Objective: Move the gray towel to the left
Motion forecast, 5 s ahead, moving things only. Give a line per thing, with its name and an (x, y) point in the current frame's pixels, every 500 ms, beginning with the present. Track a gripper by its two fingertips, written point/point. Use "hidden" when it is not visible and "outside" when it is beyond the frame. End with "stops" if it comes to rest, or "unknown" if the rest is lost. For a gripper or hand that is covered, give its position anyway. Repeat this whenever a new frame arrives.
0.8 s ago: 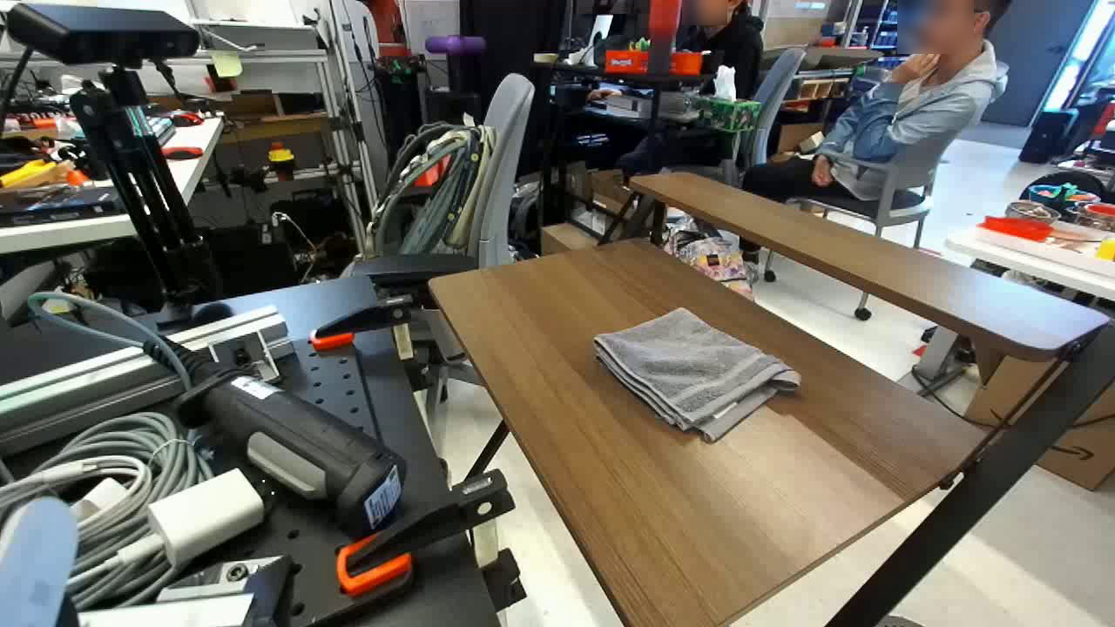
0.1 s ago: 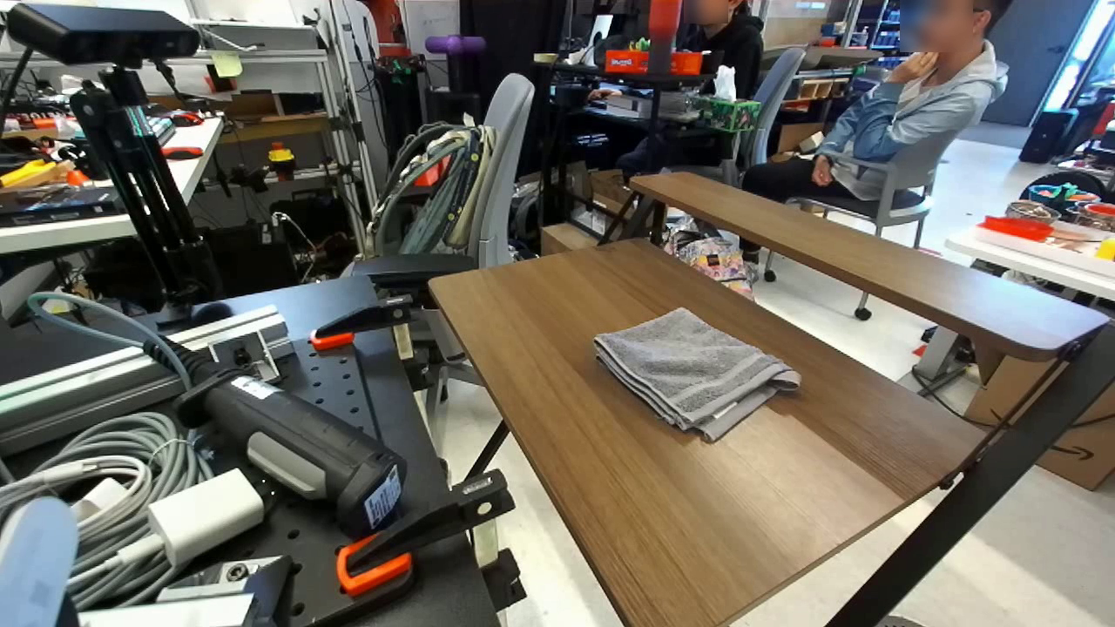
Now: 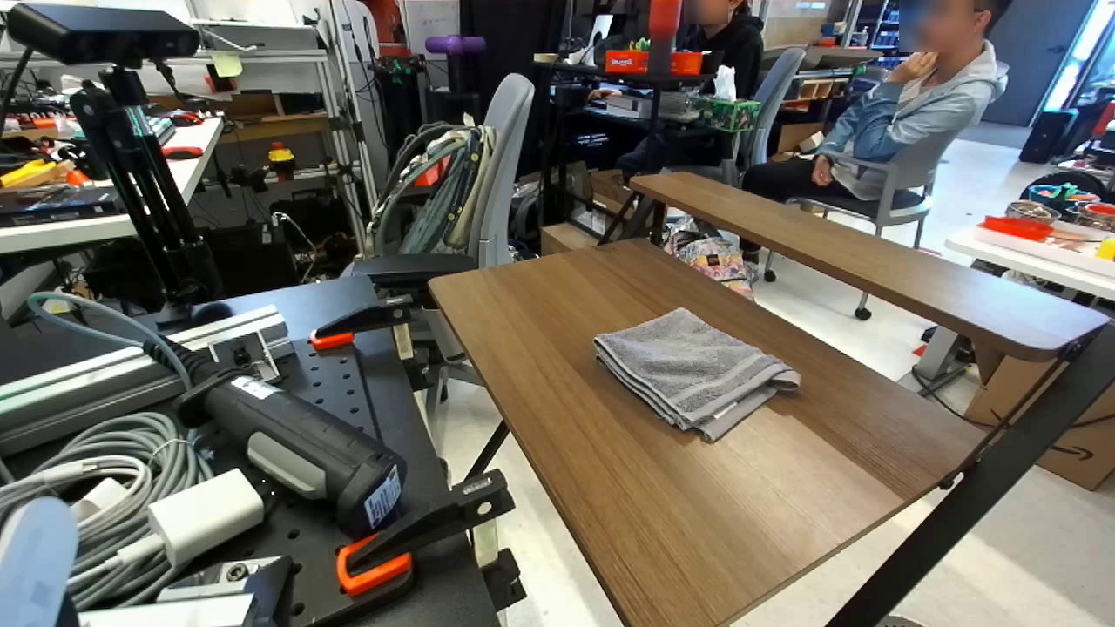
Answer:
gray folded towel: (693, 369) (693, 369) (693, 369) (693, 369) (693, 369) (692, 369) (689, 366) (667, 347) (639, 323) (613, 307) (592, 298)
gripper: outside outside (555, 4)/outside (682, 160)/(656, 115) (737, 280)/(715, 231) (735, 354)/(713, 305) (723, 397)/(702, 350) (701, 376)/(682, 334) (664, 348)/(649, 313) (636, 332)/(623, 300) (608, 316)/(595, 284)

